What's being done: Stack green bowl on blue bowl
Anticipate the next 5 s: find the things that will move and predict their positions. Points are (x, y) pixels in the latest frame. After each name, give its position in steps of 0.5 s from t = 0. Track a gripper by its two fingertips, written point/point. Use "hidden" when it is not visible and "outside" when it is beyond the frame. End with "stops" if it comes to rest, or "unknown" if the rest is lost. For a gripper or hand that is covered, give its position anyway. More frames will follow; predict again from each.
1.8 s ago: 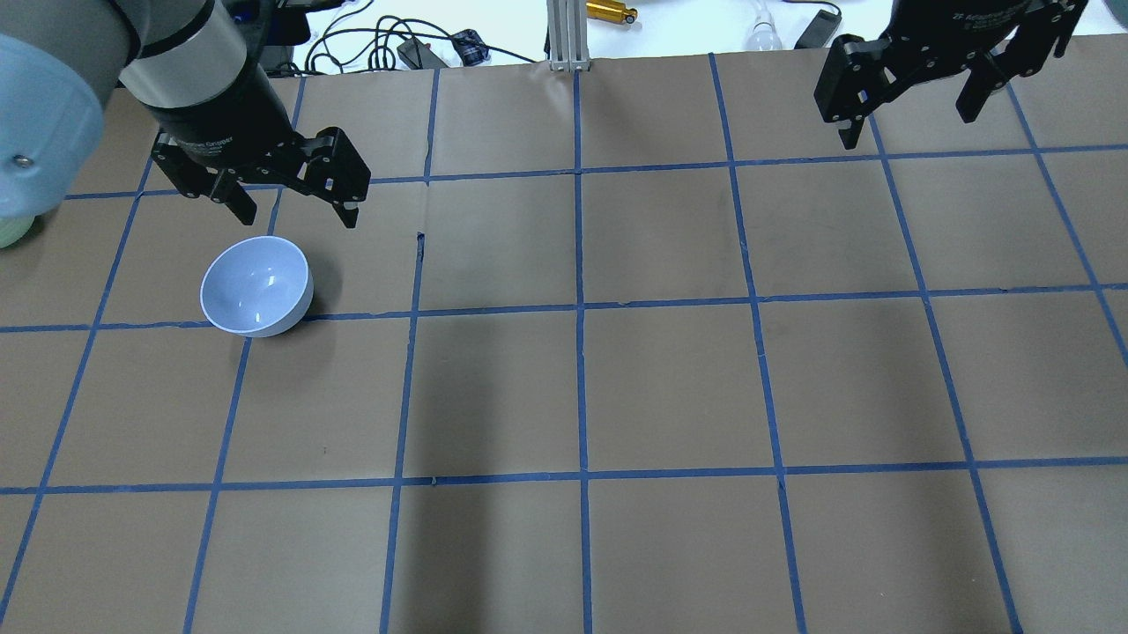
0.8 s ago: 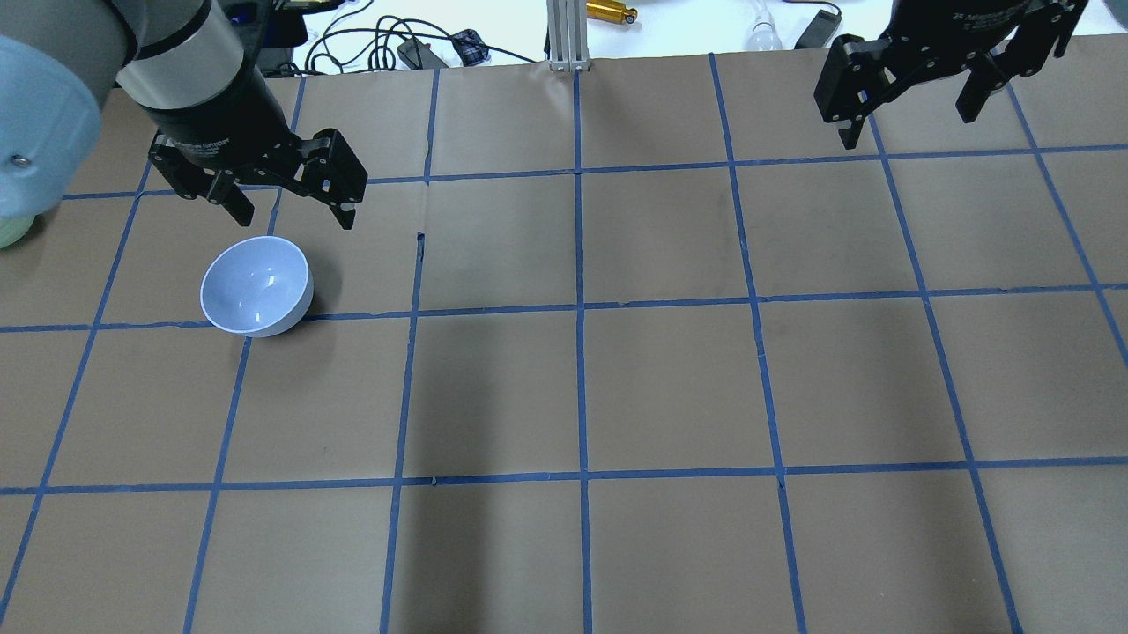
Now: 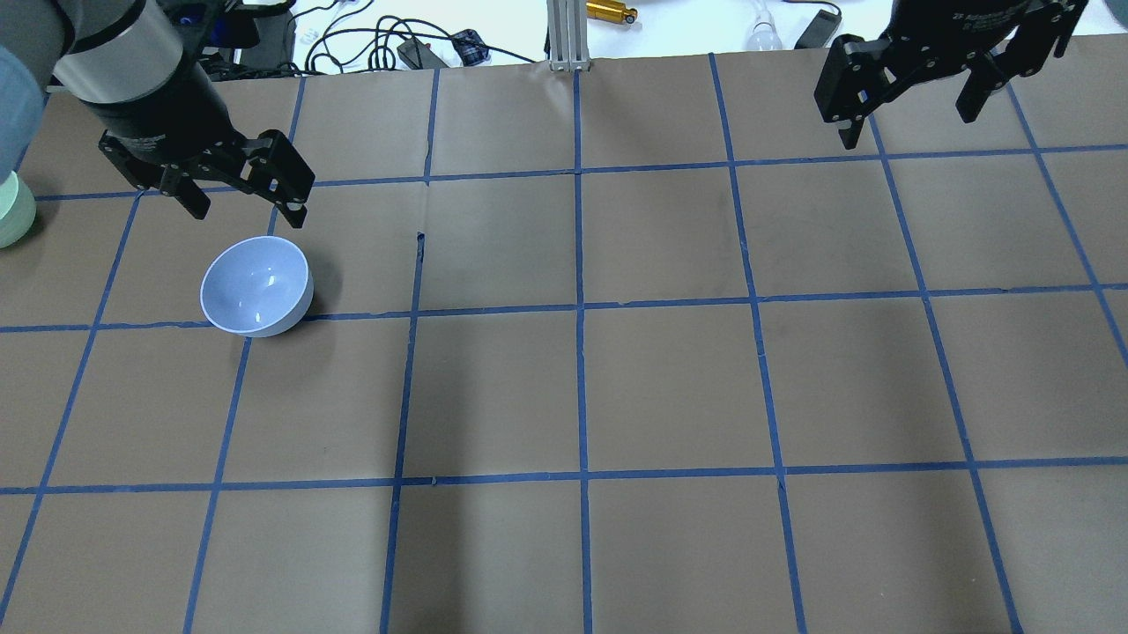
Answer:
robot's left gripper: (212, 218)/(299, 225) (129, 237)/(202, 246) (74, 246)/(125, 265) (2, 248)/(37, 280) outside outside outside outside outside stops

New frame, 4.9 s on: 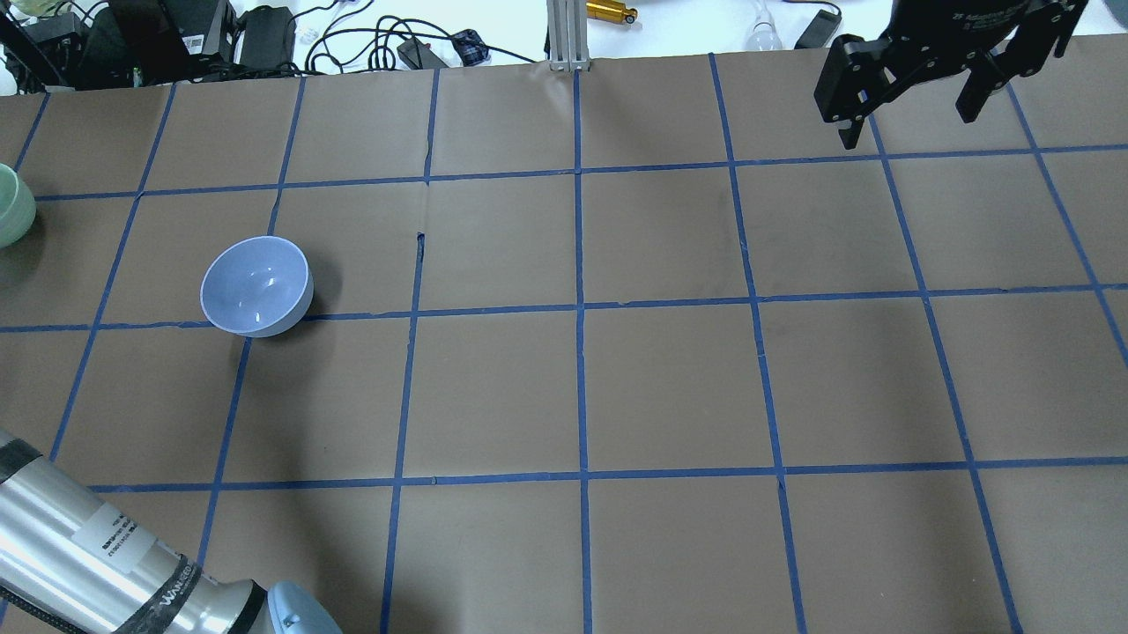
green bowl: (2, 206) (0, 209) (0, 210) (0, 211) (0, 211) (0, 211) (0, 211) (0, 209) (2, 184) (38, 161) (104, 156)
robot's left gripper: outside outside outside outside outside outside outside outside outside (6, 198)/(6, 200) (89, 210)/(89, 213)

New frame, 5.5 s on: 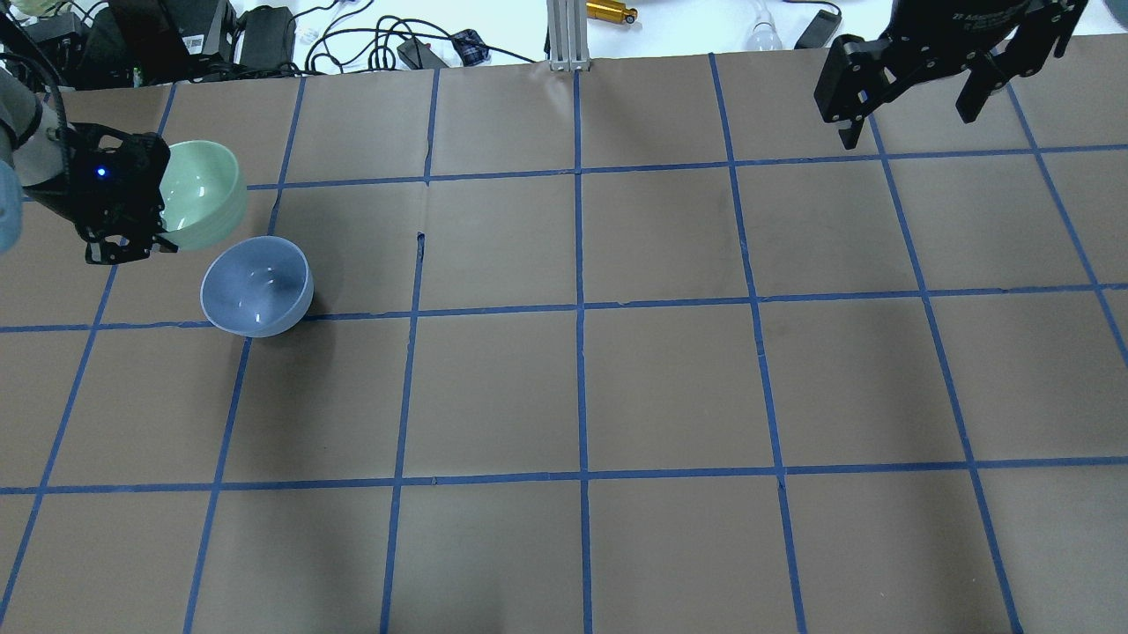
green bowl: (190, 195) (223, 238) (236, 257) (246, 273) (252, 284) stops
robot's left gripper: (177, 251)/(176, 254) (220, 297)/(219, 300) (230, 312)/(230, 315) (235, 316)/(234, 321) (231, 283)/(220, 338) (230, 233)/(228, 300) (241, 190)/(263, 256) (253, 197)/(297, 253) (245, 215)/(312, 252) (246, 234)/(329, 247) (248, 243)/(337, 244)

